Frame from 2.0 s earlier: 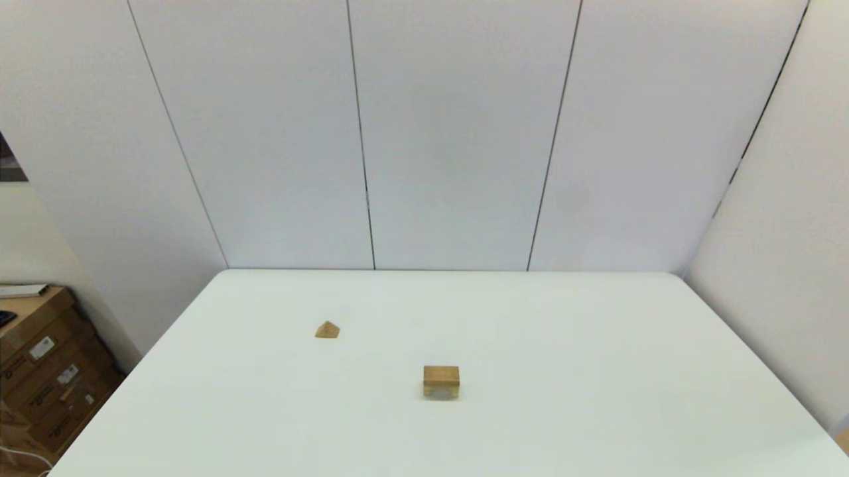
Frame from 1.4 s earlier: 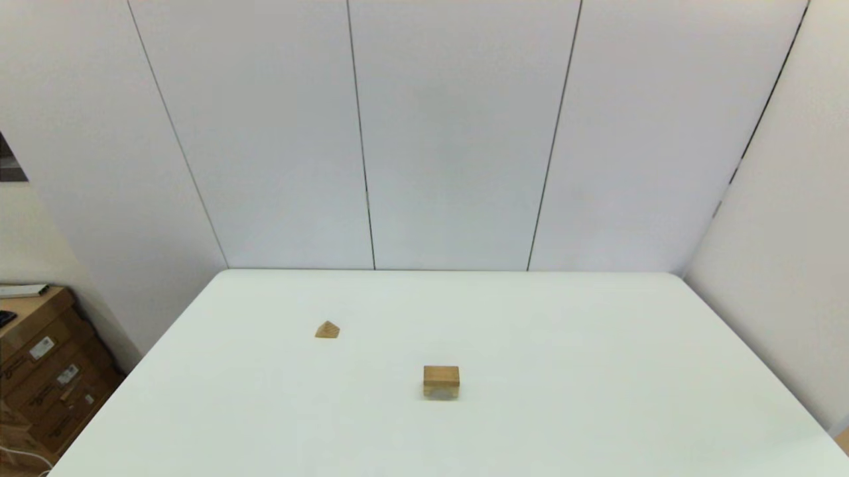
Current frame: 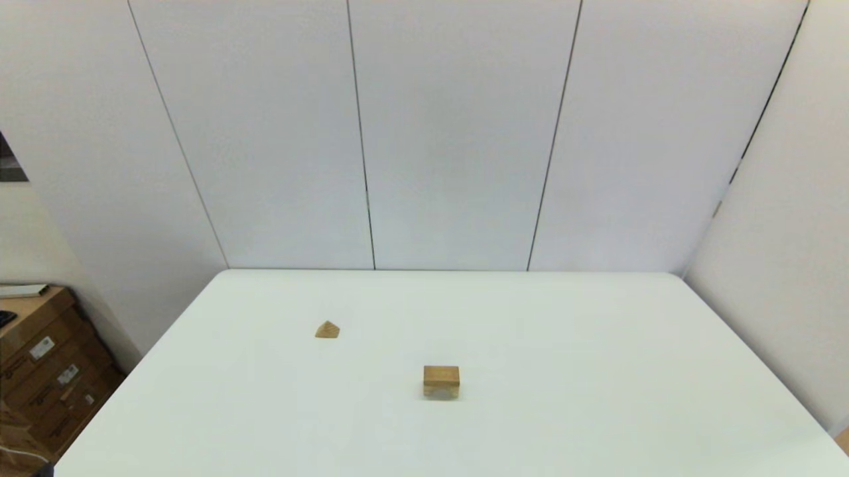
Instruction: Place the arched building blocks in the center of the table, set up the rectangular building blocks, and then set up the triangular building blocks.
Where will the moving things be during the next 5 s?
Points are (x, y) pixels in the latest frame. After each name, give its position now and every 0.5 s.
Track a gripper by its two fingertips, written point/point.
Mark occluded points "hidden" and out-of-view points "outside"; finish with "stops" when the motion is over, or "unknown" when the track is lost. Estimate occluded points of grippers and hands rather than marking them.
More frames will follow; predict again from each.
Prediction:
robot's left gripper: outside/(53, 462) (67, 329)/(143, 358) (179, 285)/(227, 307) (234, 280)/(252, 318) (277, 304)/(277, 347) (304, 305)/(296, 350) (315, 301)/(299, 346) (318, 313)/(302, 356) (323, 315)/(308, 358) (330, 311)/(317, 353) (330, 312)/(320, 354)

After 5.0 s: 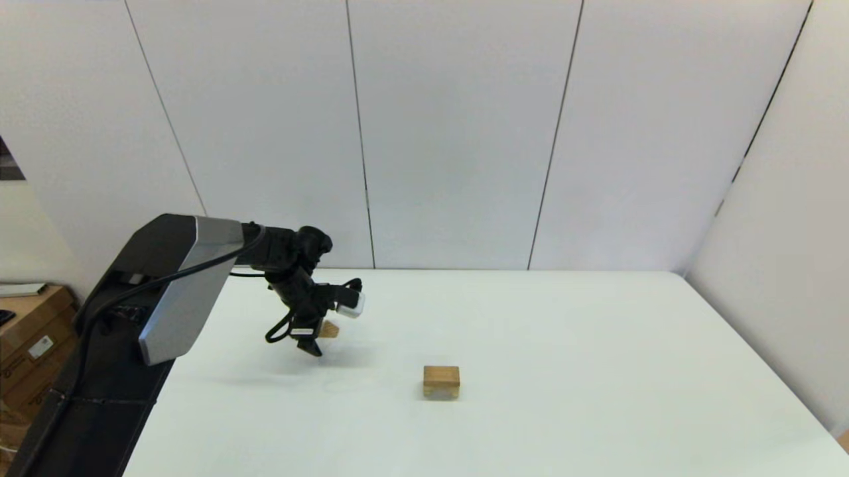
triangular wooden block: (326, 330) (326, 330) (326, 330) (326, 330) (326, 330) (326, 332) (325, 328) (326, 320) (349, 336) (384, 361) (413, 375)
robot's left gripper: (330, 312)/(320, 354) (329, 311)/(320, 353) (327, 312)/(321, 354) (326, 316)/(319, 358) (325, 316)/(319, 357) (323, 325)/(320, 345) (322, 330)/(321, 338) (319, 311)/(317, 319) (328, 336)/(324, 347) (371, 360)/(368, 372) (416, 369)/(415, 380)

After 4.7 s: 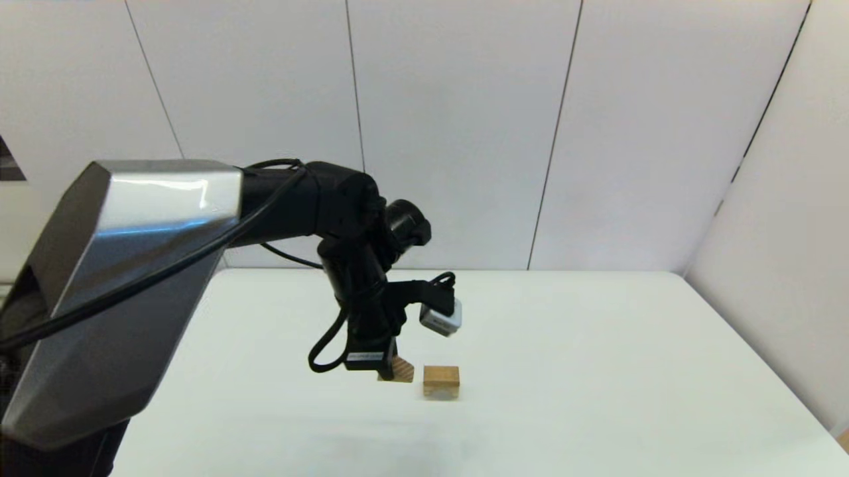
triangular wooden block: (395, 370) (421, 378) (438, 381) (442, 379) (441, 374) stops
robot's left gripper: (390, 363)/(388, 375) (422, 376)/(421, 388) (431, 376)/(430, 387) (437, 371)/(437, 382) (435, 365)/(434, 376) stops

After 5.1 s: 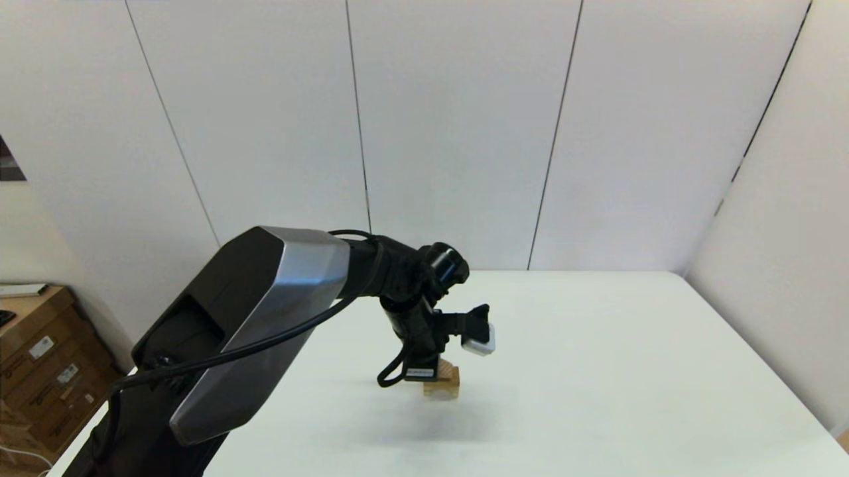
robot's left gripper: (433, 362)/(432, 373) (436, 366)/(436, 377) (436, 366)/(435, 377) (436, 352)/(433, 388) (404, 272)/(414, 318) (178, 170)/(228, 227) outside outside outside outside outside

